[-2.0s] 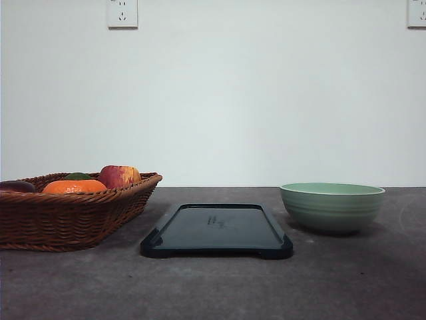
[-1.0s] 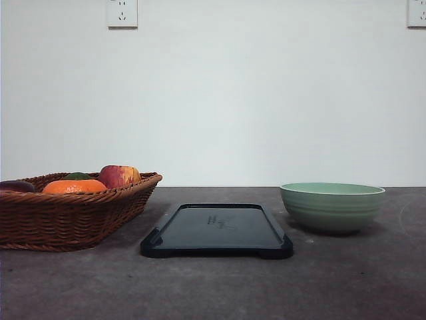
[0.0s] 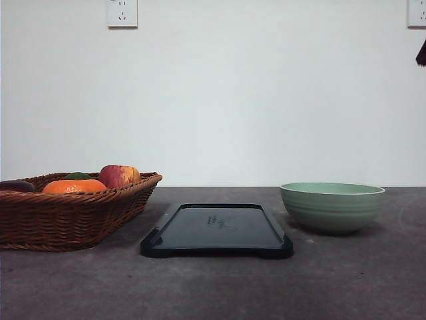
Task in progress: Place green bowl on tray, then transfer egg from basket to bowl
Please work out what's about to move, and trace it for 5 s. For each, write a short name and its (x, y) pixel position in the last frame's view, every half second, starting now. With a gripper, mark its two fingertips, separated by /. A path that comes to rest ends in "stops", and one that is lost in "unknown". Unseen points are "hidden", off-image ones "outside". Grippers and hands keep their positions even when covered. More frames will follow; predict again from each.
green bowl: (332, 208) (332, 208) (332, 208) (332, 208) (332, 208) (332, 208) (336, 202) (302, 135) (238, 160) (216, 194) (215, 200)
robot's left gripper: outside outside/(2, 64) outside/(12, 58) outside/(12, 58) outside/(14, 55) stops
robot's right gripper: (416, 59)/(417, 59) (411, 92)/(422, 96) (407, 95)/outside (379, 134)/(399, 141) (359, 166)/(377, 170) (373, 197)/(383, 199) (375, 200)/(375, 200) (337, 130)/(337, 131) (273, 152)/(273, 152) (249, 184)/(250, 184) (244, 189)/(253, 191)

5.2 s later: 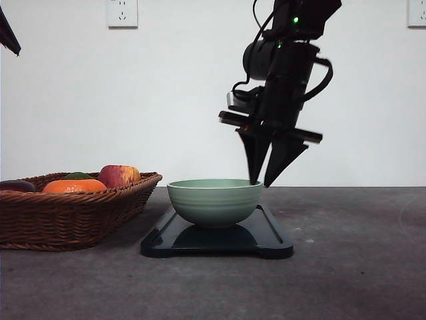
brown egg: hidden hidden hidden hidden hidden hidden hidden hidden hidden (97, 120) (168, 102)
robot's left gripper: outside/(16, 53) outside/(16, 53) outside/(21, 51) (41, 106)/(68, 91) (71, 141)/(96, 135) (73, 181)/(98, 177) (68, 205)/(94, 202) (71, 205)/(92, 203) (75, 204)/(90, 202) (101, 121)/(112, 117) (175, 101)/(185, 95)
robot's right gripper: (251, 187)/(260, 189) (269, 149)/(278, 151) (336, 154)/(346, 156) (369, 151)/(380, 153) (369, 151)/(380, 153) (362, 143)/(373, 145) stops

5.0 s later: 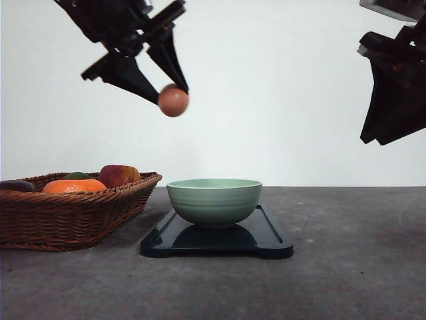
brown egg: (173, 101) (198, 140) (208, 173) hidden hidden hidden hidden hidden hidden hidden hidden
robot's left gripper: (175, 101)/(185, 95) (200, 140)/(211, 134) (210, 174)/(222, 168) (216, 204)/(230, 199) (217, 202)/(238, 195) (218, 164)/(242, 155) (202, 83)/(225, 76) (140, 75)/(164, 68) (49, 131)/(77, 125) (45, 148)/(45, 148) (45, 148)/(45, 148)
robot's right gripper: (361, 142)/(372, 144) (361, 142)/(372, 144) (361, 142)/(372, 144) (361, 142)/(372, 144) (361, 142)/(372, 144) (363, 144)/(373, 146) (365, 146)/(376, 148) (365, 146)/(376, 148) (365, 146)/(376, 148) (371, 150)/(372, 150) (366, 142)/(366, 142)

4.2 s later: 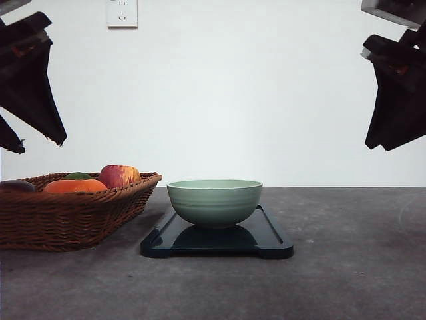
robot's left gripper: (34, 149)/(63, 142) (45, 148)/(45, 148) (35, 129)/(35, 129) outside outside stops
robot's right gripper: (366, 147)/(377, 149) (371, 148)/(371, 148) (365, 141)/(365, 141) (364, 141)/(365, 141) (364, 141)/(365, 141) (365, 141)/(365, 141) (391, 91)/(391, 91) outside outside stops

